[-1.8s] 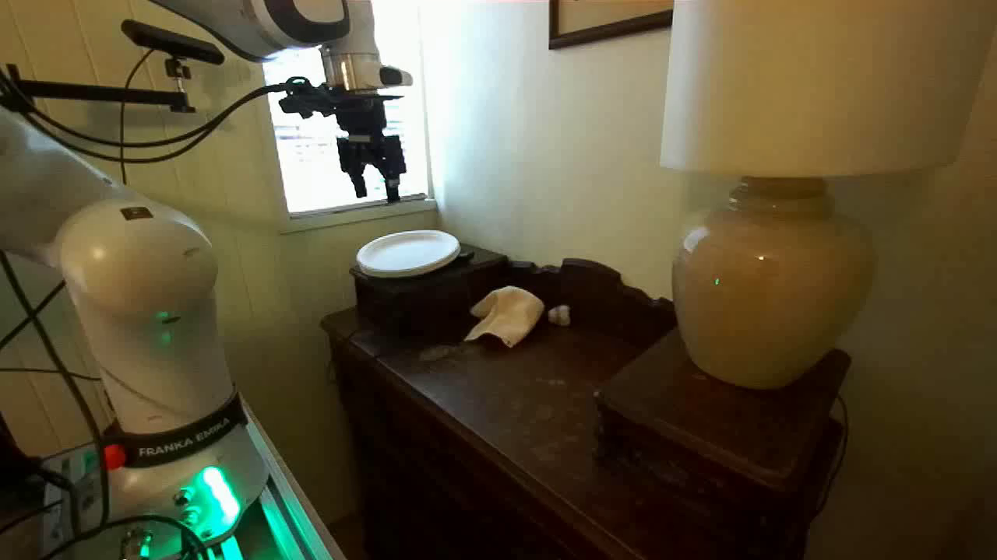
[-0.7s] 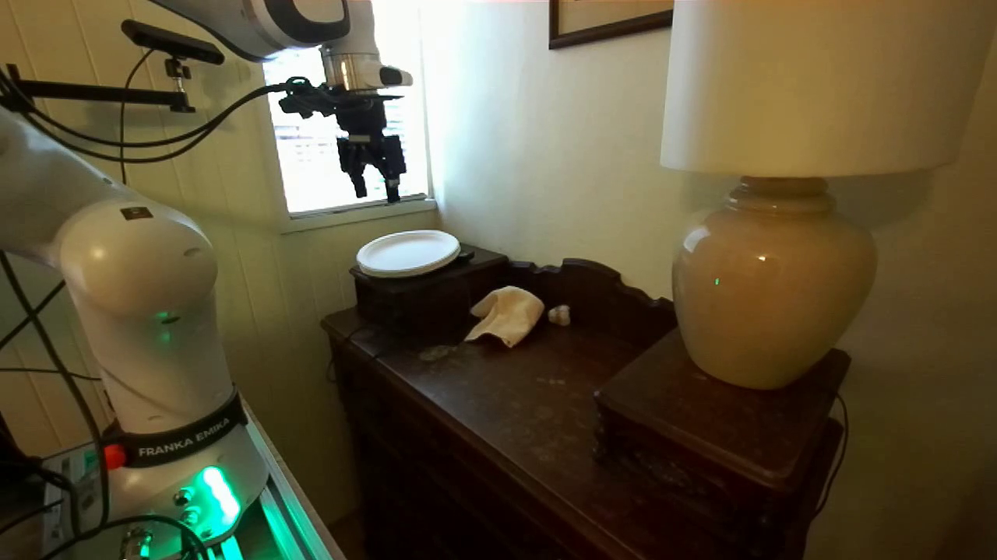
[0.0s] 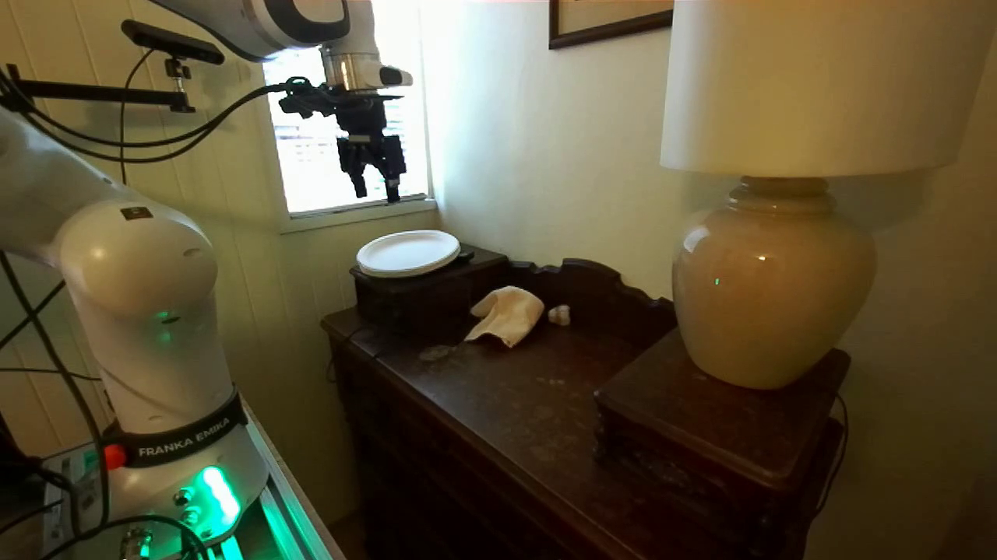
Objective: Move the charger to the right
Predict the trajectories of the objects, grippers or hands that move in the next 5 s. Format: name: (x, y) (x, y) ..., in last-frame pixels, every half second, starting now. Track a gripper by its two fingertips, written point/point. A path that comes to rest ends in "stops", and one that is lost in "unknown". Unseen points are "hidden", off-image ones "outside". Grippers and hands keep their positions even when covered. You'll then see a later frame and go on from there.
gripper: (395, 201)/(366, 198) (399, 203)/(371, 200) (422, 243)/(393, 237) (422, 266)/(392, 259) (415, 280)/(389, 270) (411, 301)/(393, 284) (402, 311)/(386, 292) (396, 322)/(380, 304) (396, 329)/(379, 309) (395, 344)/(379, 325) (396, 349)/(385, 335)

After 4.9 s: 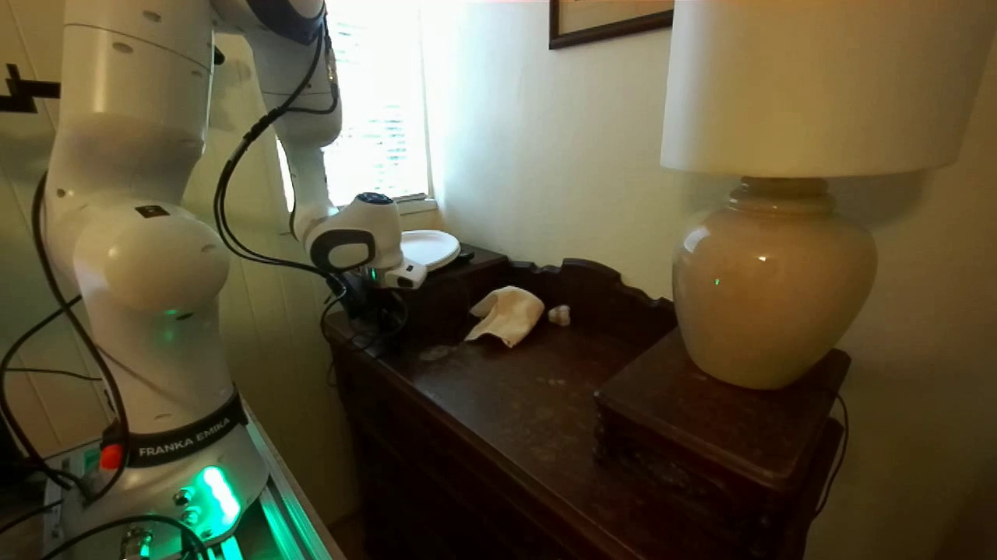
black charger cable: (368, 338) (371, 338) (380, 334) (408, 327) (433, 321) (450, 325) (502, 330) (536, 318) (584, 286) (601, 310) (595, 331)
cream cloth: (506, 316) (506, 316) (506, 316) (509, 316) (511, 316) (513, 318) (527, 327) (533, 330) (565, 336) (575, 338) (577, 339)
gripper: (396, 349)/(384, 334) (393, 344)/(389, 340) (386, 343)/(385, 342) (417, 339)/(417, 337) (426, 328)/(426, 327) (453, 339)/(453, 337) (511, 324)/(511, 322) (536, 306)/(537, 304) (583, 265)/(583, 263) (611, 289)/(611, 287) (624, 295)/(623, 280)

